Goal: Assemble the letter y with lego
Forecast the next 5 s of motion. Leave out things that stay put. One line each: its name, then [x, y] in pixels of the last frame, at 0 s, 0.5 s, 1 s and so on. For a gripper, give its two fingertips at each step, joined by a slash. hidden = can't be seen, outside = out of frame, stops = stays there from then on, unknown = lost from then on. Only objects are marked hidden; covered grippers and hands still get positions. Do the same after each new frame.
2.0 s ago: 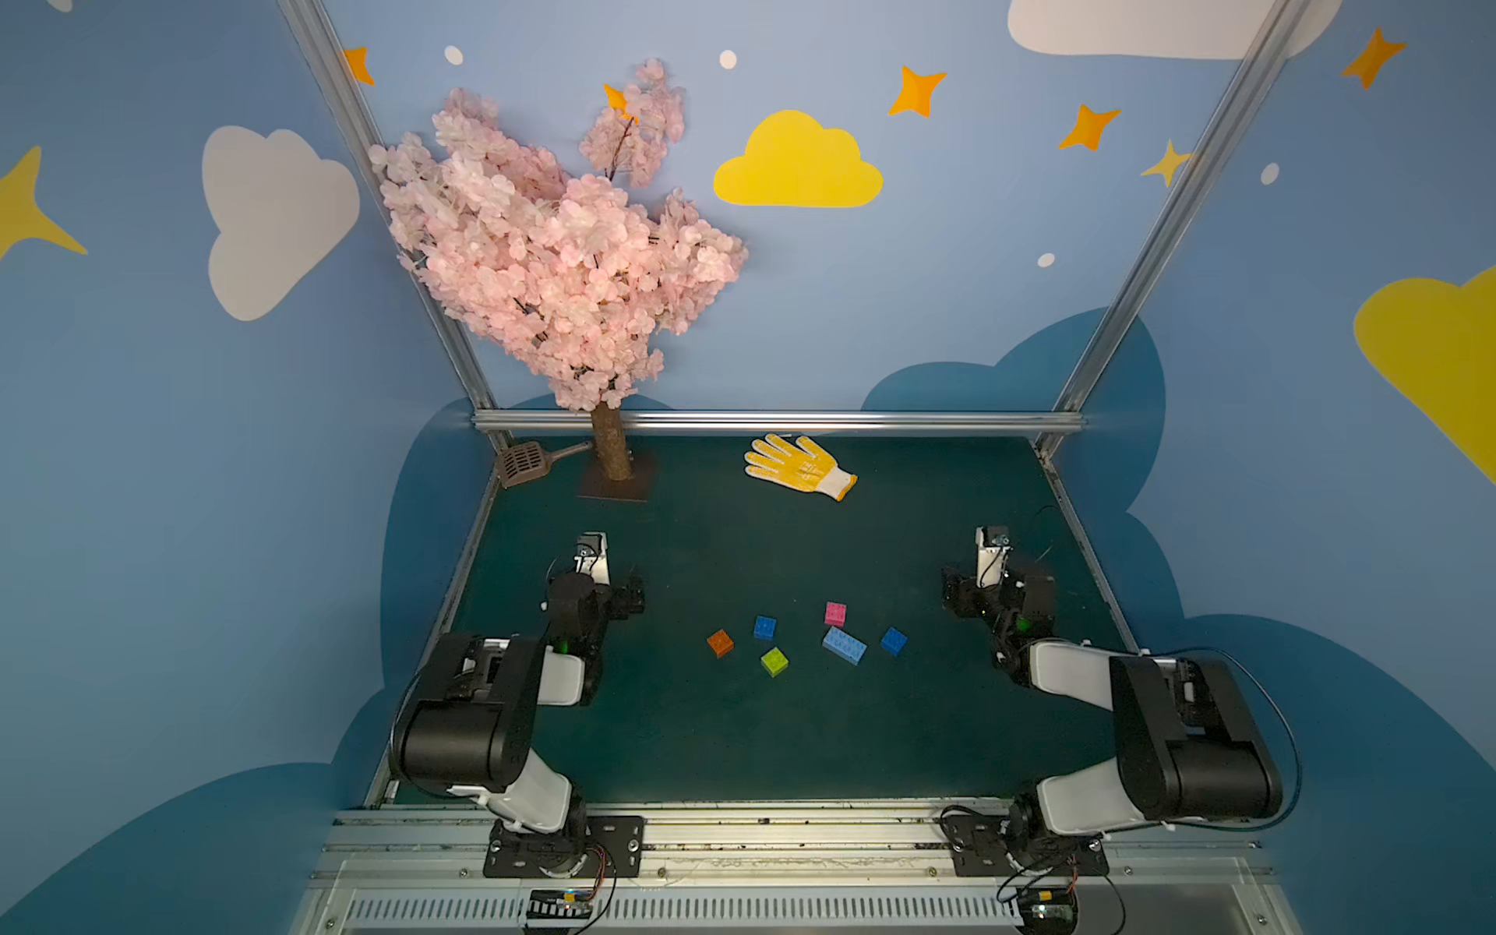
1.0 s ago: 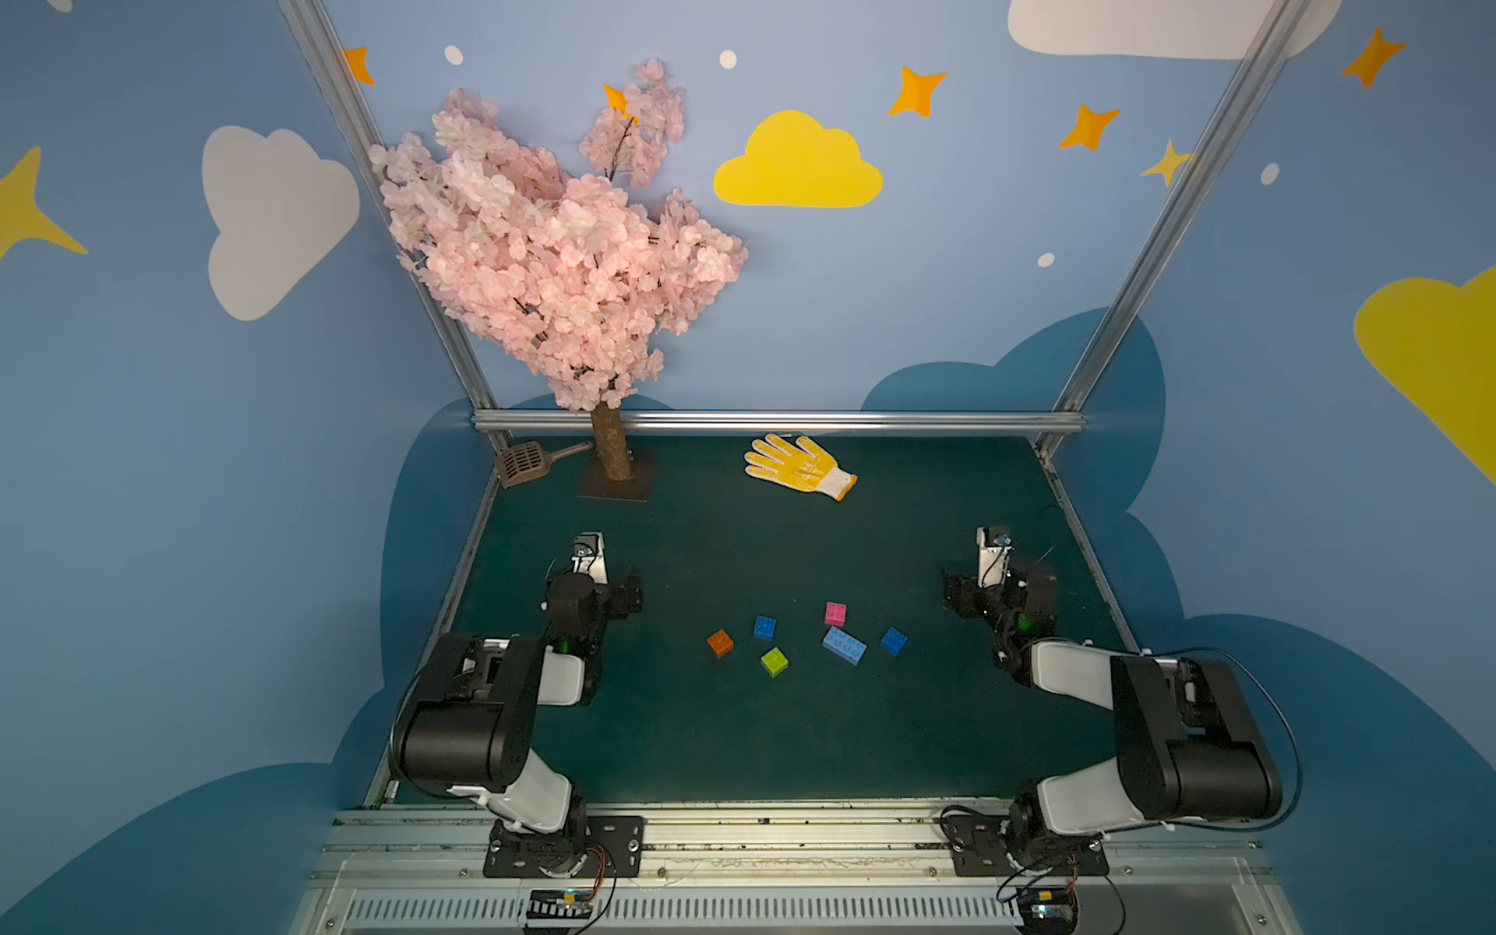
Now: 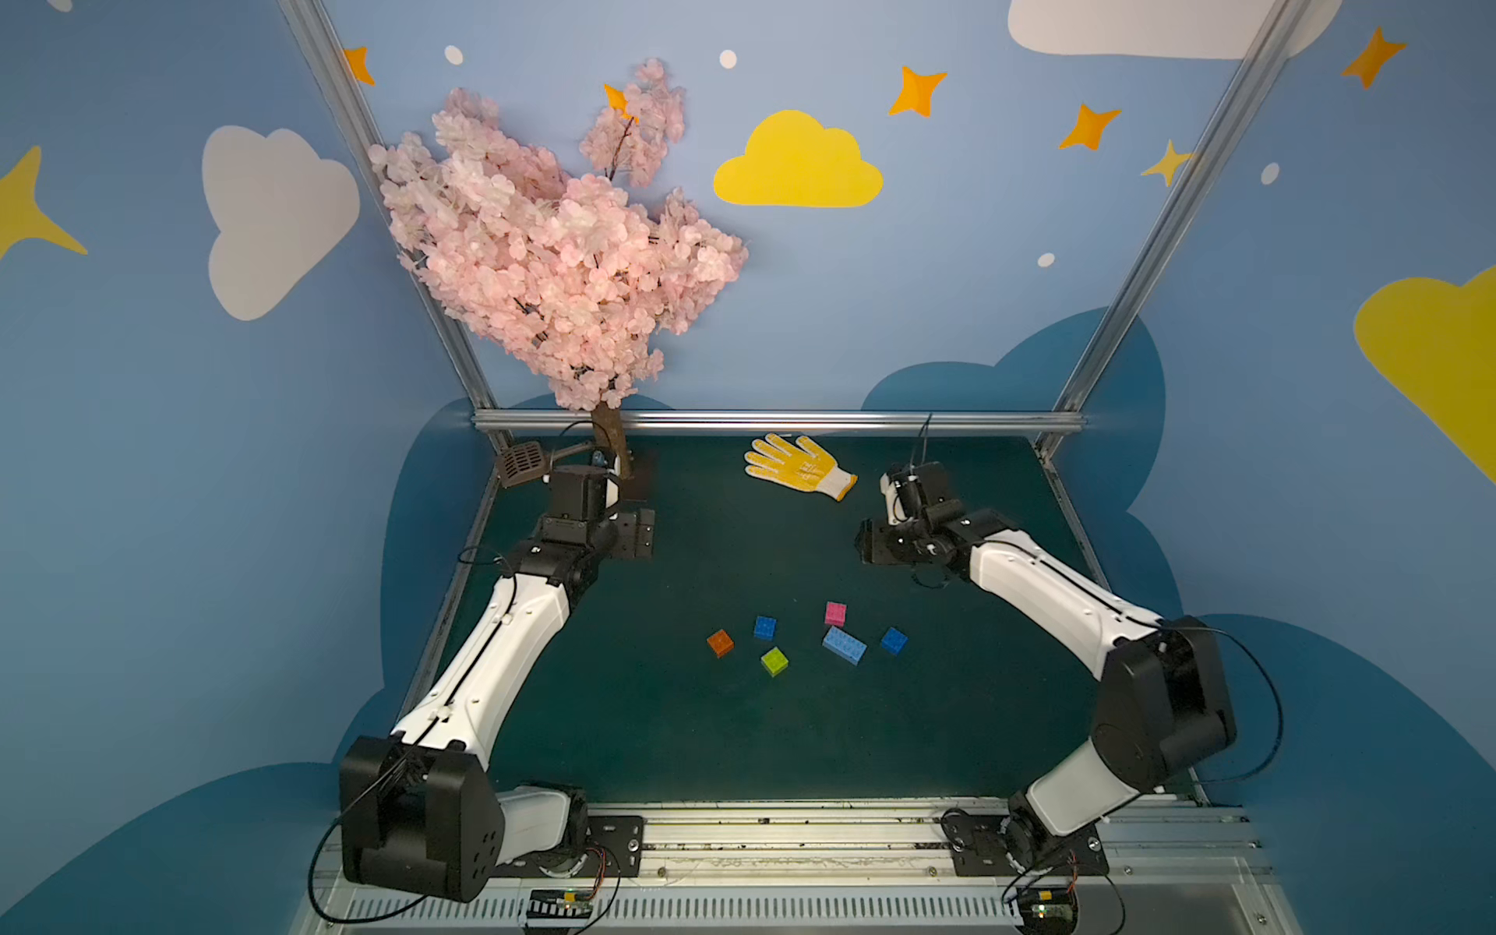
left gripper: [647, 514]/[645, 554] [663, 538]/[659, 577] [667, 537]/[664, 578] [669, 531]/[666, 573] [675, 531]/[672, 572] [670, 531]/[668, 570] stops
right gripper: [863, 526]/[865, 561] [826, 557]/[826, 592] [819, 572]/[819, 605] [820, 582]/[820, 612] [819, 600]/[830, 622] [825, 609]/[839, 625] [823, 617]/[837, 634] stops

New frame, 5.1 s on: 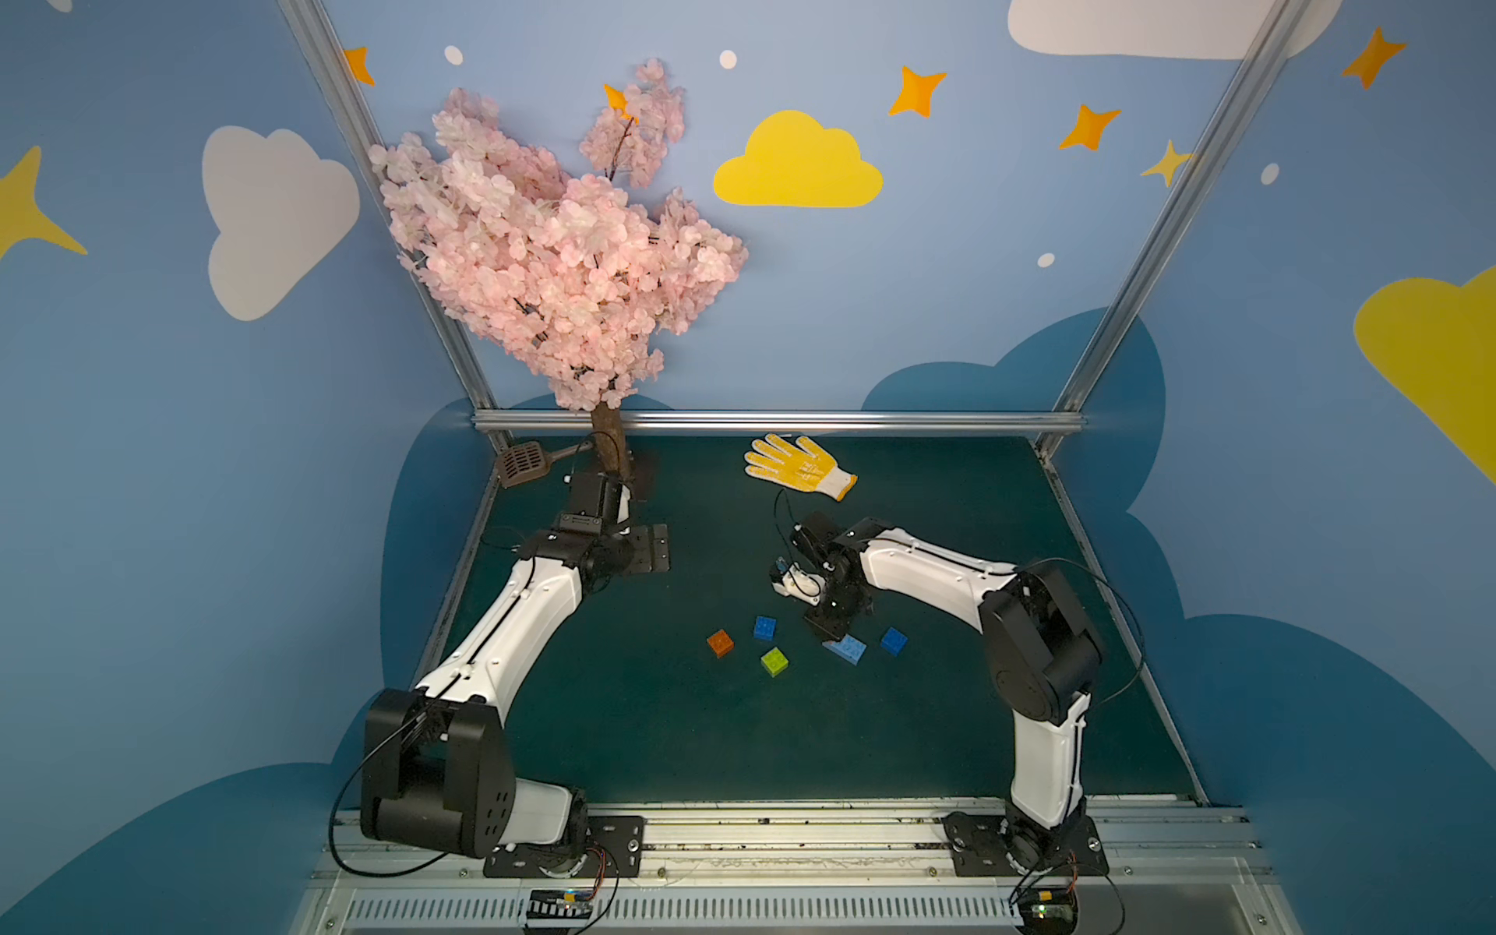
right gripper: [820, 622]/[834, 638] [814, 615]/[831, 634] [814, 608]/[832, 627] [836, 605]/[859, 626] [879, 632]/[900, 654] [881, 632]/[898, 651] [881, 629]/[895, 645] [877, 627]/[892, 644] [866, 622]/[883, 641] [853, 631]/[869, 647] [846, 629]/[862, 646]

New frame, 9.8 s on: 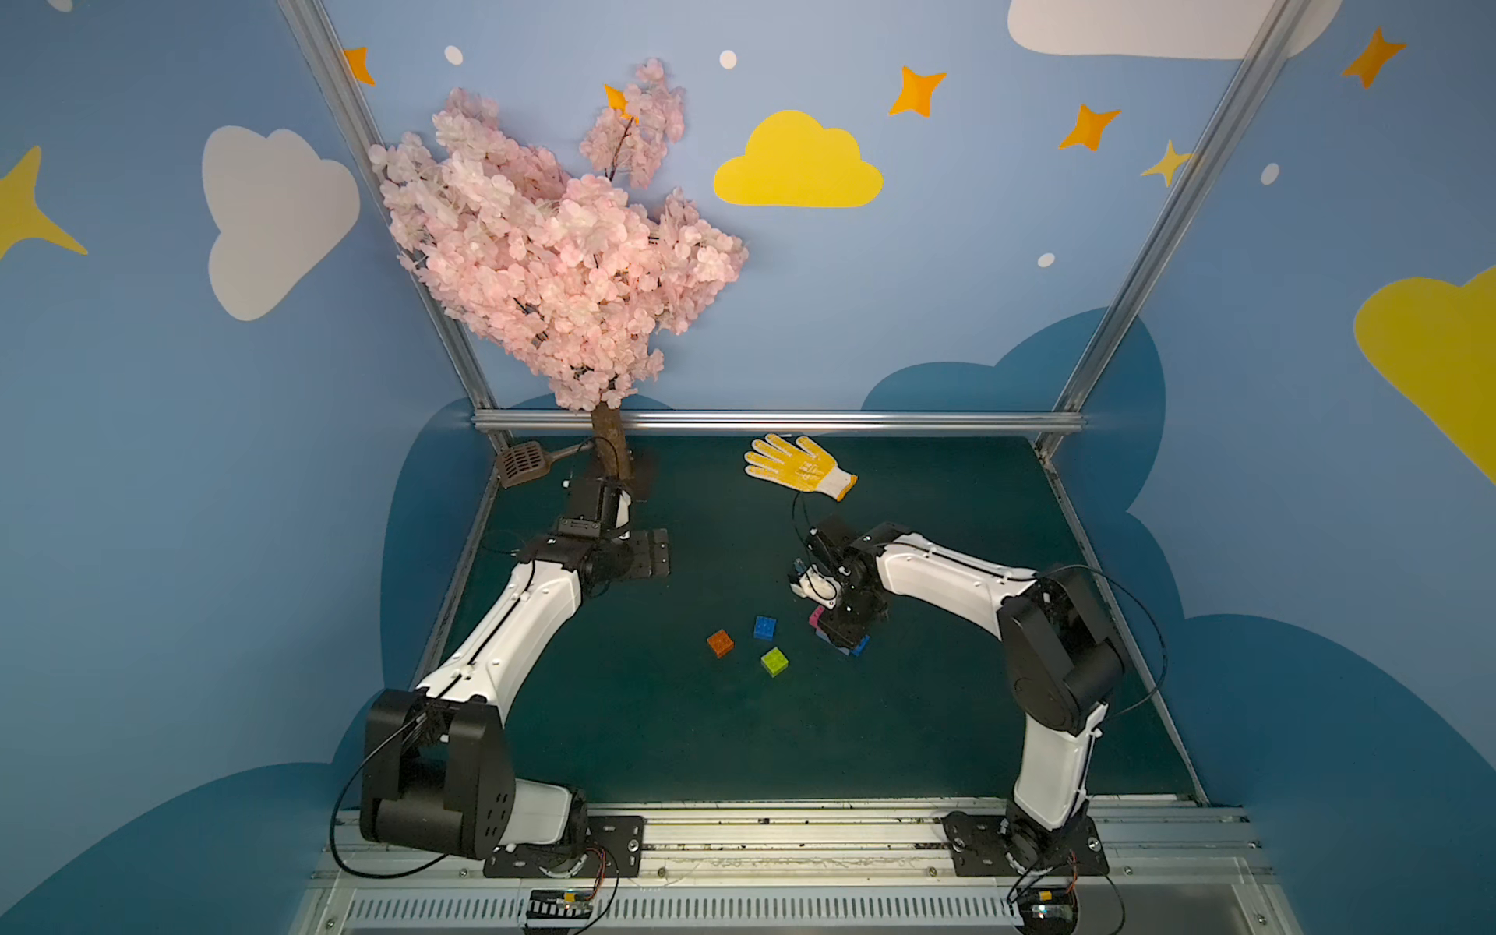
pink square brick: [820, 619] [825, 613] [846, 582] [893, 573] [893, 577] [900, 577] [890, 574] [837, 591] [792, 617] stops
long light blue brick: [834, 636] [834, 636] hidden hidden hidden hidden [900, 594] [851, 609] [806, 631] stops
blue square brick: [856, 640] [859, 636] [879, 611] [926, 610] [928, 617] [935, 617] [925, 612] hidden hidden hidden hidden
blue square brick: [764, 629] [764, 629] [764, 629] [764, 629] hidden [795, 636] [803, 636] stops
left gripper: [664, 533]/[664, 575] [675, 539]/[674, 581] [733, 567]/[727, 611] [790, 601]/[783, 633] [778, 622]/[769, 643] [799, 624]/[792, 645] [809, 601]/[804, 628] [740, 548]/[740, 578] [664, 531]/[669, 559] stops
right gripper: [825, 629]/[849, 647] [827, 624]/[848, 642] [848, 599]/[867, 616] [895, 598]/[912, 615] [895, 603]/[912, 622] [902, 603]/[919, 622] [897, 600]/[914, 618] [849, 608]/[865, 626] [804, 626]/[820, 640] stops

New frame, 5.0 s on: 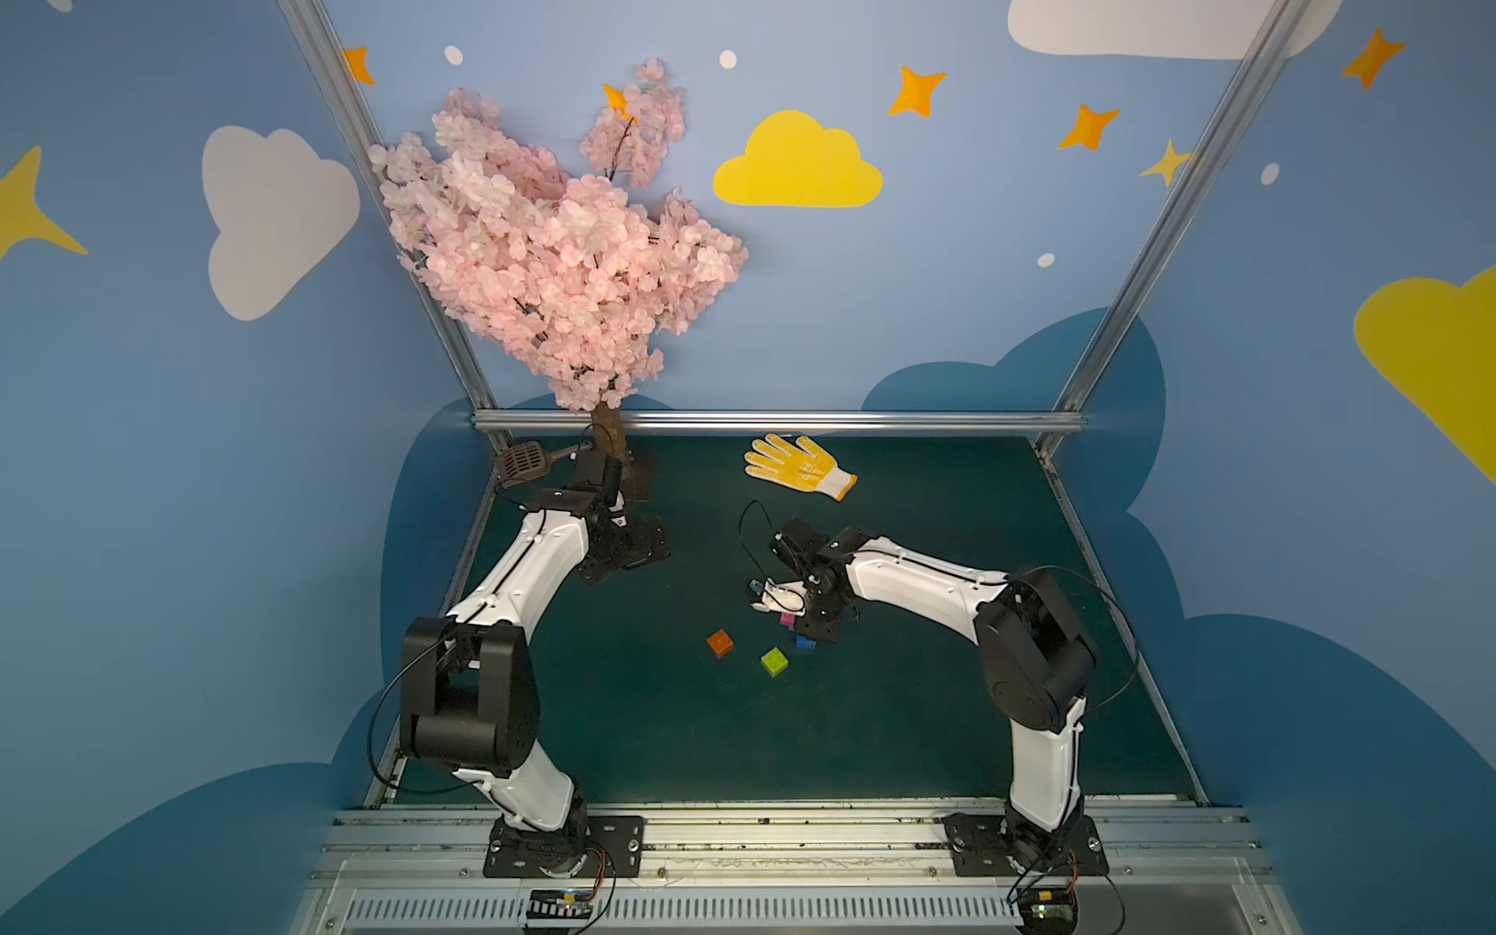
pink square brick: [790, 617] [792, 626] [790, 631] [785, 628] [783, 626] [785, 626] [785, 626] [785, 626] [785, 626] [785, 622] [819, 591]
blue square brick: hidden hidden hidden hidden [825, 640] hidden hidden hidden hidden [825, 636] [862, 615]
left gripper: [659, 528]/[664, 556] [659, 528]/[664, 556] [659, 528]/[664, 556] [659, 528]/[664, 556] [659, 529]/[664, 557] [659, 530]/[666, 560] [661, 531]/[666, 561] [662, 531]/[666, 561] [662, 531]/[666, 561] [662, 531]/[666, 561] [717, 577]/[713, 609]
right gripper: [802, 626]/[818, 640] [806, 636]/[823, 650] [804, 638]/[820, 652] [797, 638]/[813, 652] [795, 635]/[812, 650] [799, 634]/[815, 648] [799, 633]/[816, 647] [799, 633]/[816, 647] [799, 636]/[816, 650] [797, 633]/[813, 647] [828, 610]/[847, 628]

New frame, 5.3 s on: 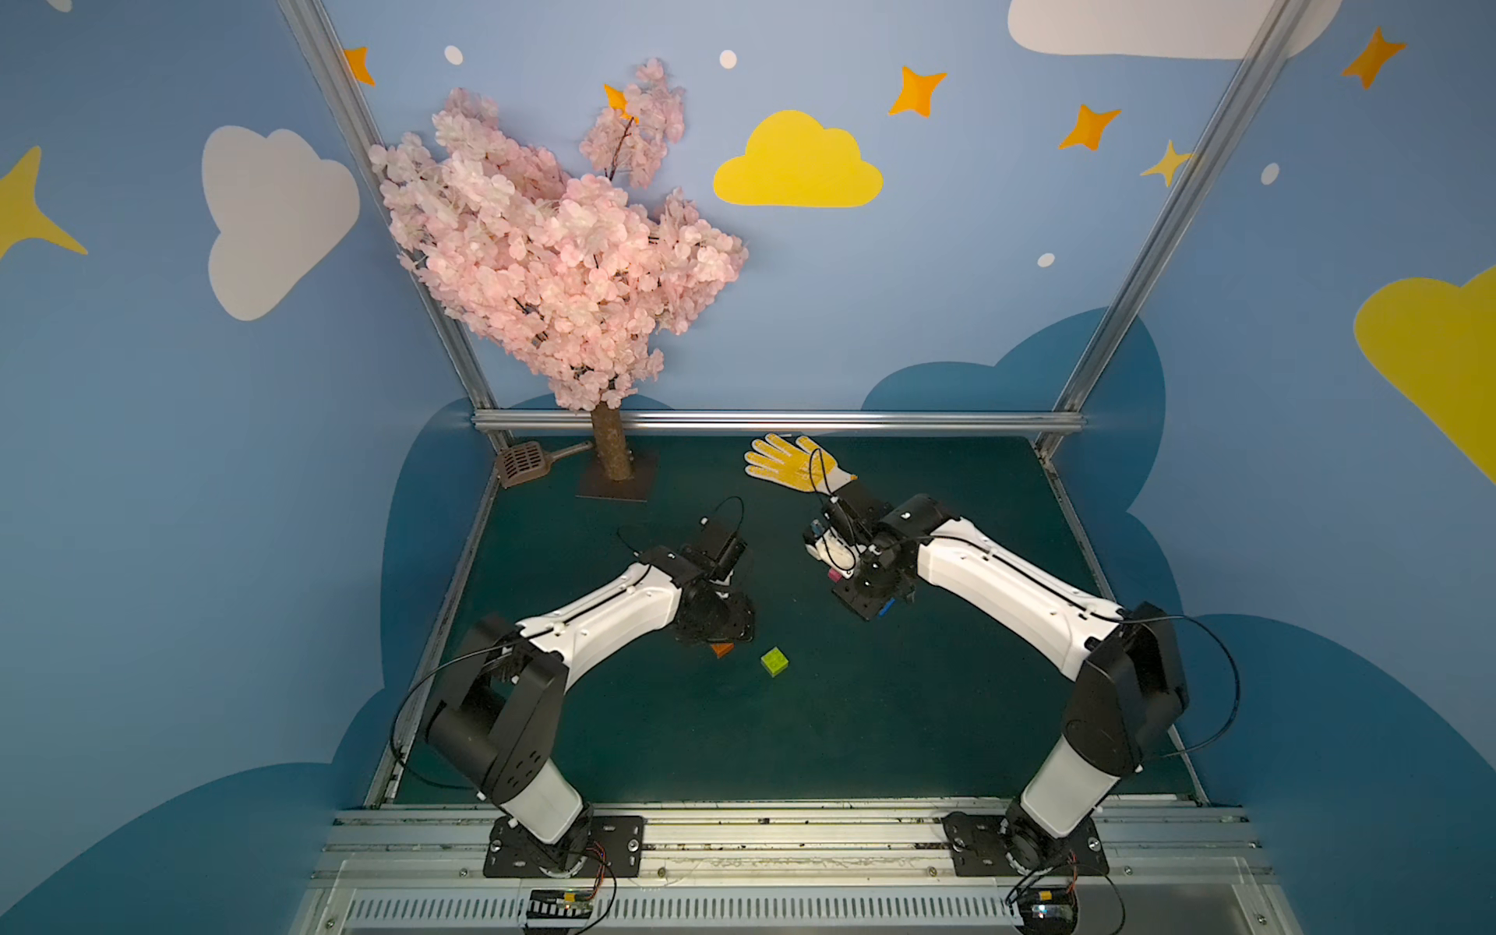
pink square brick: [839, 573] [895, 561] [894, 566] [889, 568] [865, 583] [818, 610] [790, 627] [770, 639] stops
blue square brick: [884, 603] [933, 603] [929, 609] [925, 612] [921, 615] hidden hidden [815, 652] stops
left gripper: [750, 605]/[741, 638] [806, 633]/[795, 669] [781, 650]/[772, 671] [787, 639]/[779, 663] [771, 590]/[769, 620] [662, 517]/[666, 547] [648, 524]/[652, 551] [638, 528]/[643, 554] stops
right gripper: [846, 596]/[867, 617] [898, 594]/[914, 612] [897, 598]/[913, 617] [892, 600]/[909, 619] [873, 611]/[891, 629] [832, 629]/[851, 647] [804, 643]/[823, 659] [784, 653]/[802, 667] stops

